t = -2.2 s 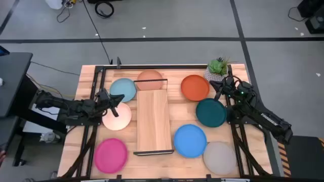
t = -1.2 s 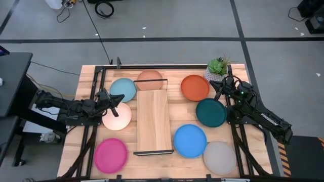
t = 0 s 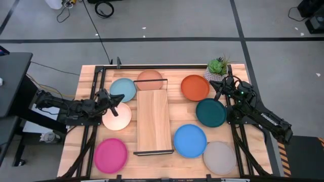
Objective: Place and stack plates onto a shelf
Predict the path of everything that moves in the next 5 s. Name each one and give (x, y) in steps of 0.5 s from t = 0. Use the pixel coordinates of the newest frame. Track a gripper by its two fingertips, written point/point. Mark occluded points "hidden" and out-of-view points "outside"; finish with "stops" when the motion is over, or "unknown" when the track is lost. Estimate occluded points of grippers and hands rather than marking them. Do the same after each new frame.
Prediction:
robot's left gripper: (124, 95)/(124, 95) (119, 88)/(120, 88) (118, 86)/(118, 86) (114, 82)/(114, 82) (110, 80)/(110, 80) (102, 70)/(102, 70) (103, 68)/(103, 68) (107, 65)/(108, 65) (102, 60)/(104, 61) stops
robot's right gripper: (209, 81)/(210, 81) (209, 81)/(210, 81) (210, 81)/(210, 80) (216, 72)/(217, 72) (219, 69)/(219, 69) (221, 65)/(220, 65) (204, 66)/(204, 66) (195, 75)/(195, 74) (188, 93)/(190, 89) (186, 101)/(187, 97) (187, 100)/(188, 98)

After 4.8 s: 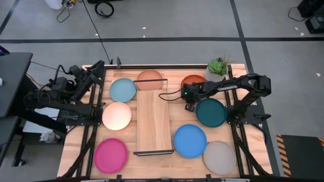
orange plate: (195, 87) (191, 87) (190, 90) (178, 94) (166, 98) (153, 102) stops
robot's right gripper: (187, 101)/(188, 98) (186, 100)/(186, 100) (188, 102)/(188, 102) (181, 111)/(181, 110) (167, 112)/(167, 112) (162, 115)/(161, 115) (162, 118)/(161, 117) (164, 111)/(162, 108) (181, 103)/(181, 100) (196, 113)/(198, 110) (194, 118)/(199, 114)

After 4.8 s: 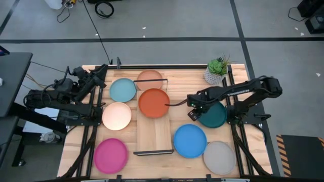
dark teal plate: (211, 113) (211, 113) (210, 110) (201, 104) (190, 99) (174, 98) (162, 100) (157, 99) (151, 101) (150, 103) (153, 103)
robot's right gripper: (195, 116)/(199, 113) (196, 120)/(199, 117) (198, 120)/(199, 119) (193, 116)/(194, 116) (187, 111)/(187, 110) (179, 111)/(179, 111) (169, 113)/(169, 113) (167, 114)/(167, 114) (160, 113)/(159, 113) stops

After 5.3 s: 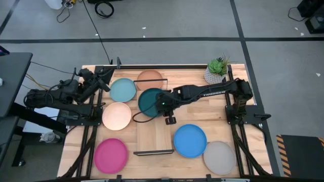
pale pink plate: (117, 116) (117, 116) (117, 116) (117, 116) (117, 116) (117, 116) (117, 116) (116, 116) (115, 116) (115, 115) (122, 112)
robot's left gripper: (112, 68)/(114, 70) (123, 110)/(125, 112) (125, 118)/(127, 121) (124, 122)/(127, 124) (123, 123)/(128, 126) (122, 123)/(127, 126) (123, 124)/(128, 129) (126, 128)/(126, 129) (124, 127)/(124, 127) (123, 121)/(123, 121) (126, 117)/(127, 117)
robot's right gripper: (161, 113)/(160, 110) (165, 86)/(165, 82) (173, 68)/(175, 64) (181, 69)/(182, 64) (182, 73)/(182, 68) (181, 71)/(182, 67) stops

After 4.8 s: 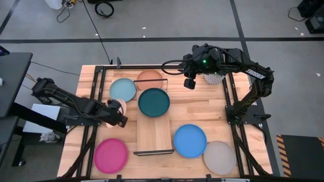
pale pink plate: (115, 113) (130, 112) (144, 110) (151, 130) (153, 137) stops
robot's left gripper: (124, 117)/(124, 118) (132, 114)/(132, 114) (138, 121)/(138, 122) (141, 142)/(141, 143) (137, 149)/(137, 150) (140, 145)/(139, 145) (140, 143)/(138, 146) (137, 138)/(135, 141) (141, 139)/(139, 142) (134, 133)/(133, 136) (129, 114)/(129, 115)

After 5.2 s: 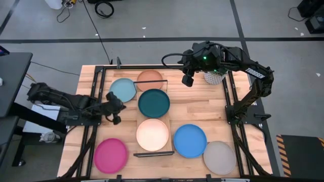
light blue plate: (123, 90) (123, 90) (123, 90) (123, 90) (123, 91) (121, 92) (118, 96) (127, 107) (140, 120) (150, 129) (153, 132)
robot's left gripper: (126, 106)/(126, 107) (125, 102)/(125, 103) (124, 98)/(126, 102) (123, 98)/(126, 102) (124, 102)/(126, 105) (126, 104)/(126, 104) (125, 99)/(125, 99) (125, 108)/(125, 108) (131, 122)/(130, 122) (139, 143)/(139, 143) (145, 146)/(145, 146)
robot's right gripper: (177, 68)/(178, 64) (176, 68)/(178, 64) (176, 67)/(178, 63) (176, 67)/(178, 63) (176, 68)/(178, 64) (176, 68)/(178, 64) (176, 68)/(178, 64) (177, 67)/(178, 63) (178, 70)/(180, 66) (180, 69)/(181, 65) (191, 68)/(192, 64)

